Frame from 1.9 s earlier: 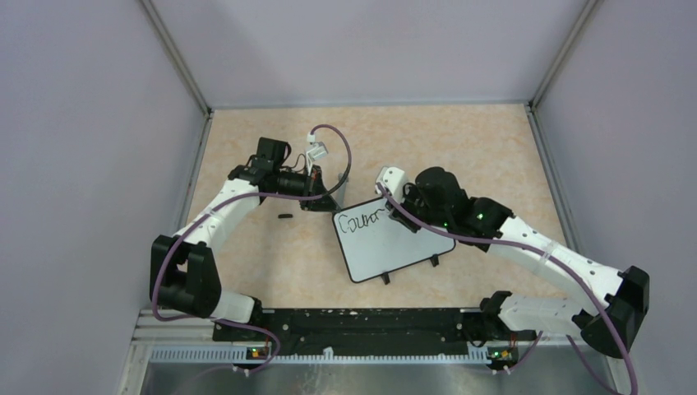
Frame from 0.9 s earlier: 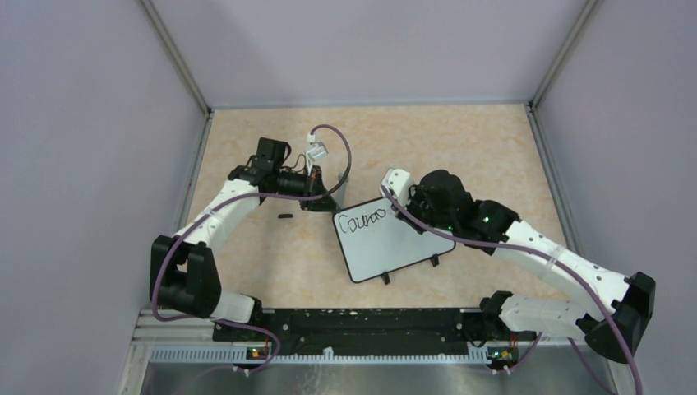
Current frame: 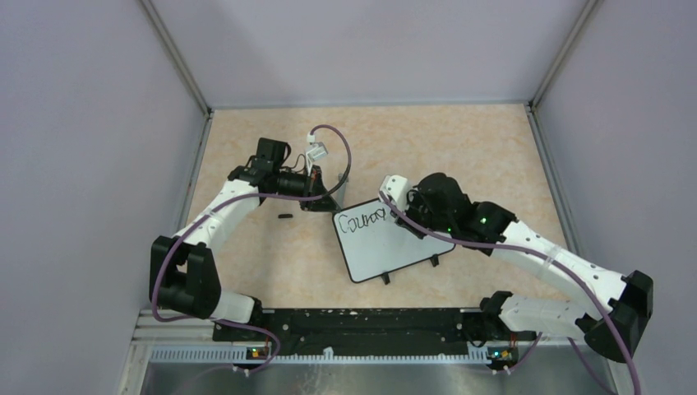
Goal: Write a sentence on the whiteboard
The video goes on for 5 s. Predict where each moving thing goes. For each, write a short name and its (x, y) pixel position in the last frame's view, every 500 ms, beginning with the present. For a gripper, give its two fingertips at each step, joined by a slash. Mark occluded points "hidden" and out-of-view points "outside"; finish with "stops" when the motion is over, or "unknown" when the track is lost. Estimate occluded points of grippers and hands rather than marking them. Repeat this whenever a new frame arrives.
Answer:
marker pen: (389, 217) (385, 220) (392, 214) (395, 210) (400, 207) (399, 205) (398, 208) (397, 211) (400, 212) (407, 209) (405, 207)
robot's right gripper: (399, 220)/(400, 218) (393, 227)/(394, 225) (399, 217)/(400, 215) (402, 214)/(403, 211) (407, 210)/(408, 208) (406, 207)/(407, 205) (401, 211)/(403, 208) (403, 215)/(405, 213) (409, 217)/(410, 215) (416, 211)/(417, 209) (413, 210)/(414, 208)

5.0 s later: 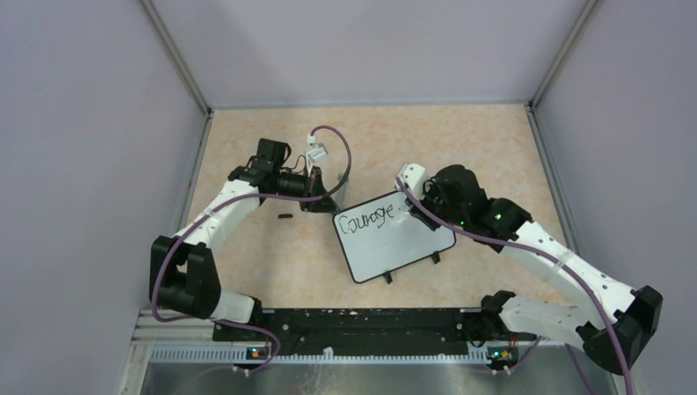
robot's right gripper: (413, 210)/(414, 208) (419, 207)/(421, 205) (416, 204)/(418, 202) (414, 205)/(416, 203) (417, 212)/(419, 210) (421, 209)/(423, 207) (423, 207)/(425, 204) (421, 208)/(423, 206) (426, 209)/(428, 206) (427, 200)/(429, 197) (422, 203)/(424, 200)

